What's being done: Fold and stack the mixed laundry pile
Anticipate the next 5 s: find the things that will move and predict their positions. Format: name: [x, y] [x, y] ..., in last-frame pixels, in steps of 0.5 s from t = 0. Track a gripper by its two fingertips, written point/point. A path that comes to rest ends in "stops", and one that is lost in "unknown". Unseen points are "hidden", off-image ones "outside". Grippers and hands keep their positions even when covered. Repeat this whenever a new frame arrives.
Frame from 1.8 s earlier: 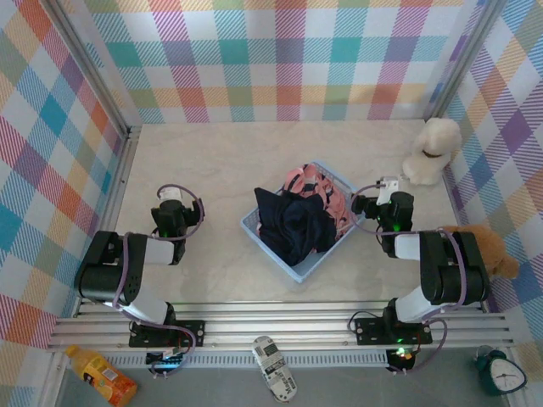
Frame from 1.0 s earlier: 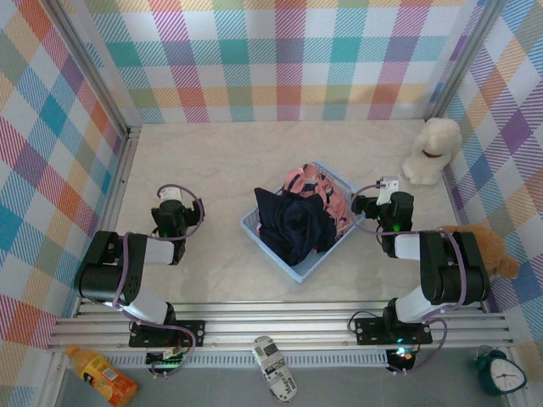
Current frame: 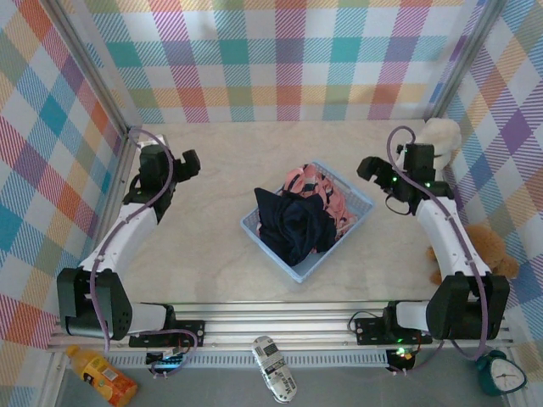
light blue laundry basket: [306, 220] [303, 219] [277, 205] [221, 181] [193, 175] [193, 175] [193, 175] [193, 175] [191, 173] [185, 171] [182, 170]
navy blue T-shirt: [294, 224] [291, 223] [267, 210] [216, 188] [190, 175] [191, 162] [240, 152] [317, 168] [322, 197] [325, 196] [329, 198]
pink patterned garment: [311, 203] [308, 201] [279, 189] [221, 169] [194, 165] [194, 166] [194, 167] [194, 167] [191, 165] [186, 165] [184, 165]
robot's left gripper: [160, 166]/[190, 156] [192, 199]/[215, 184] [196, 202]/[218, 186] [188, 191]/[210, 172] [181, 192]/[204, 173] [197, 177]/[197, 177] [235, 87]/[235, 87] [288, 164]/[314, 155] [248, 199]/[274, 190] [218, 199]/[245, 190] [285, 210]/[305, 206]
robot's right gripper: [362, 169]/[386, 183] [346, 234]/[359, 244] [313, 221]/[316, 225] [242, 175]/[248, 179] [233, 174]/[256, 184] [296, 163]/[321, 176] [327, 160]/[352, 174] [364, 174]/[389, 188] [331, 214]/[348, 223] [337, 196]/[338, 196] [370, 203]/[386, 214]

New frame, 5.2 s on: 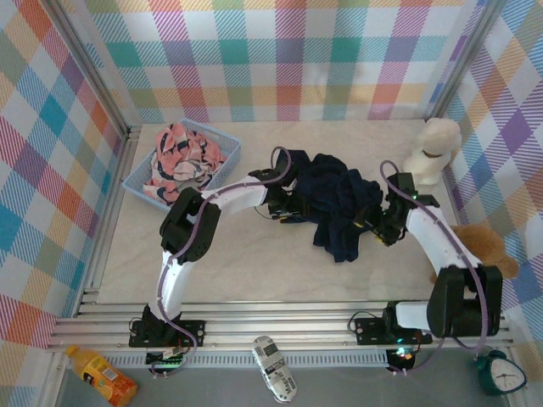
navy blue T-shirt: [330, 199] [329, 200] [329, 178] [324, 175] [314, 178] [303, 184] [301, 184] [301, 183] [311, 189] [320, 185] [316, 185]
robot's left gripper: [288, 216]/[303, 214] [291, 216]/[291, 216] [265, 174]/[265, 174] [226, 122]/[226, 122] [237, 201]/[237, 201] [242, 202]/[242, 202] [241, 206]/[241, 206] [239, 208]/[239, 208] [237, 207]/[237, 207] [232, 207]/[232, 206] [236, 201]/[236, 201]
robot's right gripper: [359, 224]/[374, 236] [328, 228]/[336, 233] [386, 139]/[386, 140] [416, 129]/[416, 129] [384, 186]/[397, 200] [345, 230]/[360, 239] [349, 223]/[364, 229] [356, 218]/[357, 218] [378, 188]/[379, 188] [393, 140]/[413, 154] [370, 210]/[391, 226]

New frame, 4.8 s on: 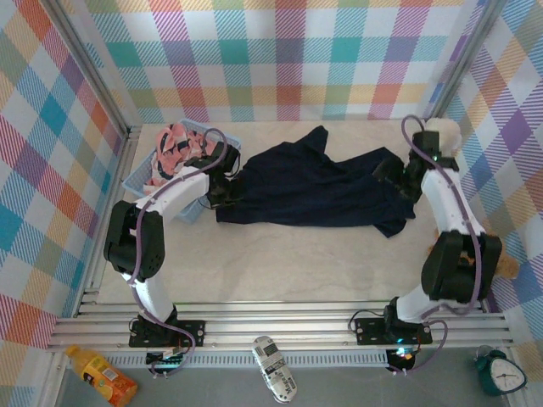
navy blue T-shirt: [316, 185] [316, 185] [321, 176] [327, 168] [329, 152] [312, 157] [296, 177] [298, 184] [299, 188] [299, 187] [295, 185]
robot's left gripper: [234, 201]/[234, 201] [237, 201]/[237, 201] [236, 179]/[236, 179] [220, 113]/[220, 113] [238, 103]/[239, 103] [211, 69]/[211, 69] [230, 177]/[232, 175] [217, 187]/[240, 174] [243, 255]/[261, 254] [247, 254]/[247, 254] [211, 218]/[211, 218]
robot's right gripper: [380, 177]/[402, 193] [373, 215]/[385, 224] [392, 193]/[393, 193] [415, 137]/[416, 137] [409, 104]/[409, 104] [414, 88]/[415, 88] [389, 171]/[390, 171] [377, 158]/[393, 174] [378, 194]/[395, 211] [387, 187]/[406, 206] [388, 185]/[403, 201]

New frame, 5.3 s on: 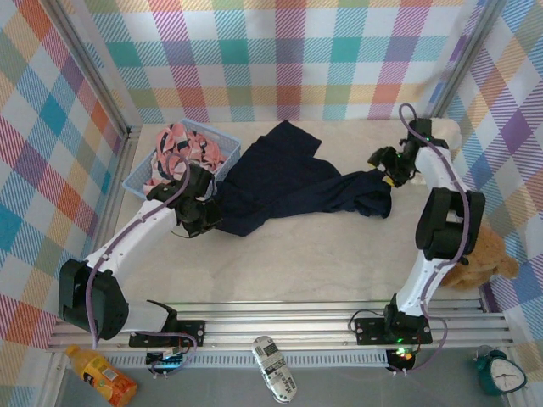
navy blue T-shirt: [293, 183] [292, 183] [293, 182] [300, 159] [309, 106] [304, 144] [283, 180] [327, 215] [327, 217] [303, 222] [279, 226]
robot's left gripper: [214, 225]/[214, 225] [211, 227]/[211, 227] [210, 227]/[210, 227] [226, 149]/[227, 149] [187, 46]/[187, 46] [120, 27]/[120, 27] [182, 21]/[182, 20] [233, 122]/[252, 104] [276, 172]/[297, 159] [266, 226]/[292, 214] [220, 215]/[248, 208]
robot's right gripper: [371, 166]/[385, 179] [370, 165]/[381, 174] [379, 170]/[379, 171] [401, 137]/[402, 137] [454, 52]/[454, 53] [468, 67]/[468, 68] [442, 93]/[442, 94] [396, 128]/[412, 149] [382, 184]/[399, 197] [382, 174]/[399, 187] [367, 176]/[381, 184]

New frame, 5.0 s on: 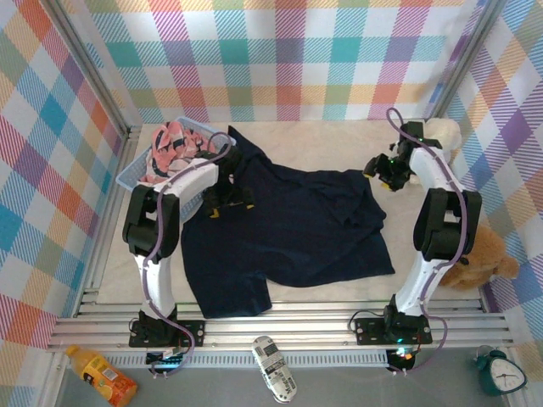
navy blue T-shirt: [279, 226] [279, 226] [279, 226] [280, 224] [280, 222] [289, 216] [297, 207] [301, 201] [305, 194] stops
robot's left gripper: [220, 215]/[247, 208] [223, 238]/[251, 231] [222, 238]/[250, 231] [220, 239]/[248, 232] [228, 210]/[257, 202] [230, 212]/[256, 204] [254, 173]/[278, 164] [241, 184]/[268, 174] [224, 253]/[252, 250] [226, 286]/[243, 285] [236, 284]/[236, 284]
robot's right gripper: [367, 176]/[381, 184] [356, 187]/[366, 193] [359, 191]/[360, 191] [385, 130]/[392, 137] [354, 175]/[365, 184] [354, 197]/[365, 205] [384, 156]/[394, 165] [374, 171]/[392, 181] [356, 203]/[380, 221] [356, 205]/[378, 224] [370, 209]/[393, 229]

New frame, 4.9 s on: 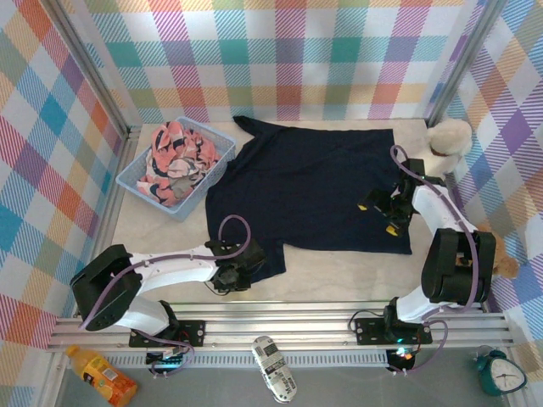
navy blue T-shirt: [305, 194] [306, 191] [307, 189] [308, 184] [312, 173] [313, 169] [312, 170] [312, 175] [312, 197] [311, 208] [311, 208]
robot's left gripper: [232, 285]/[239, 284] [244, 240]/[244, 240] [244, 224]/[244, 224] [244, 214]/[244, 214] [242, 157]/[242, 157] [221, 153]/[249, 146] [254, 175]/[256, 175] [250, 201]/[250, 201] [239, 248]/[244, 247] [219, 217]/[228, 213] [207, 244]/[212, 242]
robot's right gripper: [364, 209]/[387, 228] [402, 221]/[417, 241] [399, 240]/[409, 253] [403, 243]/[404, 244] [412, 205]/[413, 205] [407, 149]/[420, 170] [355, 185]/[368, 194] [346, 200]/[358, 206] [357, 240]/[371, 246] [294, 219]/[311, 217] [250, 239]/[263, 232]

